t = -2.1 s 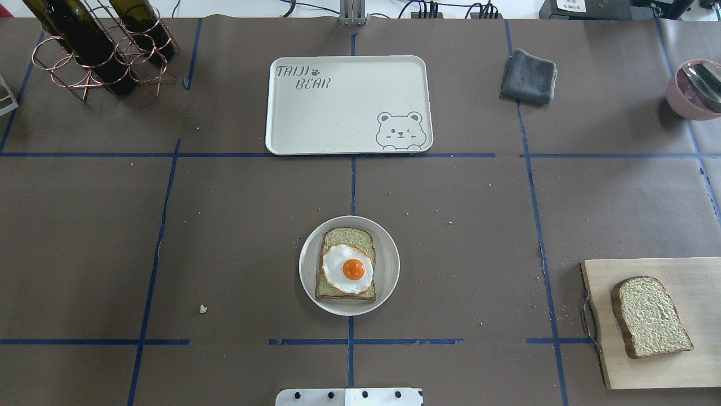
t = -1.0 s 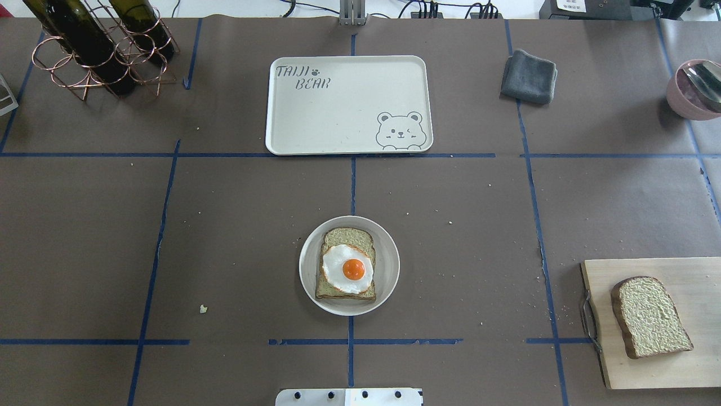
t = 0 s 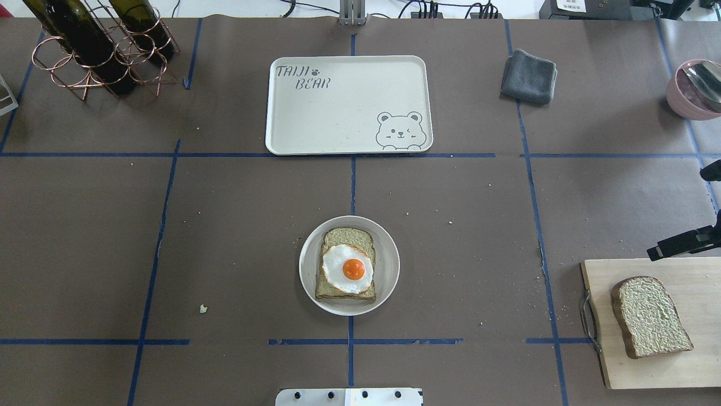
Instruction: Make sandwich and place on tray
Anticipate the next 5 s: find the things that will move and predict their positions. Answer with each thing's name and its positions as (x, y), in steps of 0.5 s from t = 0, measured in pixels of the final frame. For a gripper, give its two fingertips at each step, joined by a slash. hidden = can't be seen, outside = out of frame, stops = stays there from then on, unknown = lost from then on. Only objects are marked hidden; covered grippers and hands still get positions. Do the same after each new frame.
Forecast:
plain bread slice: (650, 318) (650, 318) (650, 318) (650, 318) (649, 318) (643, 320) (631, 324) (577, 304) (481, 254) (381, 235) (348, 247)
robot's right gripper: (652, 254)/(689, 247) (655, 278)/(691, 273) (651, 289)/(680, 287) (650, 297)/(676, 297) (653, 303)/(669, 304) (656, 308)/(660, 308) (648, 312)/(651, 312) (602, 297)/(604, 297) (500, 246)/(502, 247) (401, 228)/(403, 229) (372, 240)/(375, 241)

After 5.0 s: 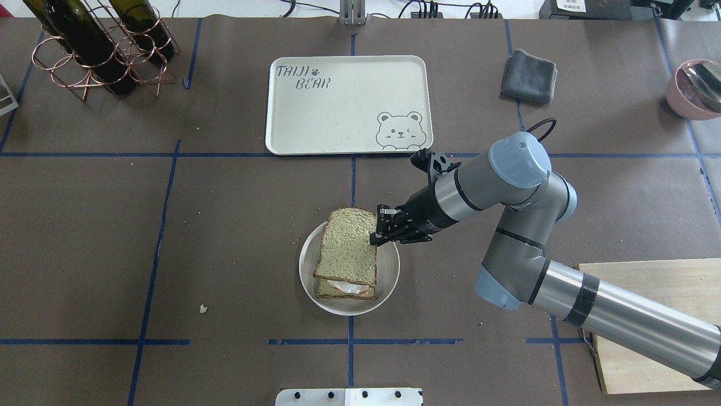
robot's left gripper: outside outside outside outside outside (64, 189)/(97, 187) (212, 232)/(250, 222) (262, 259)/(290, 252) (288, 278)/(308, 271) (295, 285)/(311, 279) (299, 286)/(311, 281)
robot's right gripper: (373, 240)/(375, 241) (366, 249)/(369, 250) (368, 252)/(371, 253) (368, 252)/(373, 254) (373, 217)/(404, 231) (433, 170)/(465, 186) (493, 145)/(523, 156) (533, 129)/(563, 133) (546, 127)/(578, 129) (549, 132)/(581, 133) (554, 138)/(585, 139)

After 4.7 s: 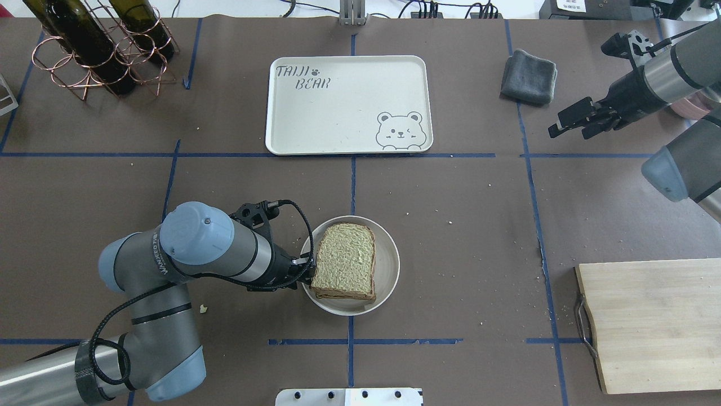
plain bread slice: (344, 261) (344, 261) (344, 260) (346, 247) (352, 195) (351, 141) (349, 96) stops
bread slice with egg topping: (346, 265) (346, 265) (346, 265) (349, 254) (356, 207) (355, 153) (354, 108) stops
fried egg: hidden hidden hidden hidden (358, 207) (357, 152) (356, 107) stops
round white plate: (349, 265) (349, 265) (350, 265) (352, 254) (356, 203) (354, 149) (353, 103) stops
robot's left gripper: (297, 286)/(310, 281) (301, 285)/(312, 281) (302, 284)/(311, 281) (310, 276)/(312, 275) (319, 231)/(321, 229) (325, 165)/(327, 163) (331, 137)/(332, 135) (330, 132)/(332, 129) (324, 133)/(331, 124) (260, 155)/(270, 147) (91, 160)/(104, 160)
robot's right gripper: (551, 135)/(582, 135) (555, 140)/(586, 140) (556, 140)/(587, 141) (556, 140)/(587, 140) (558, 138)/(589, 138) (560, 141)/(591, 141) (568, 156)/(599, 156) (566, 163)/(597, 162) (564, 164)/(595, 162) (567, 158)/(600, 157) (612, 137)/(651, 132)

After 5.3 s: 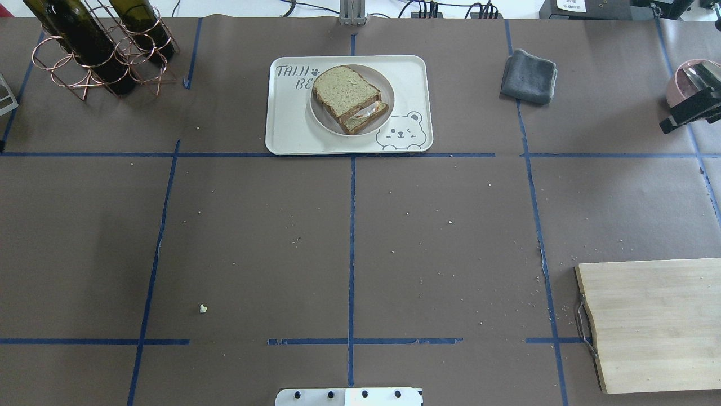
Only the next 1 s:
robot's right gripper: (664, 130)/(705, 121) (717, 146)/outside (710, 146)/outside

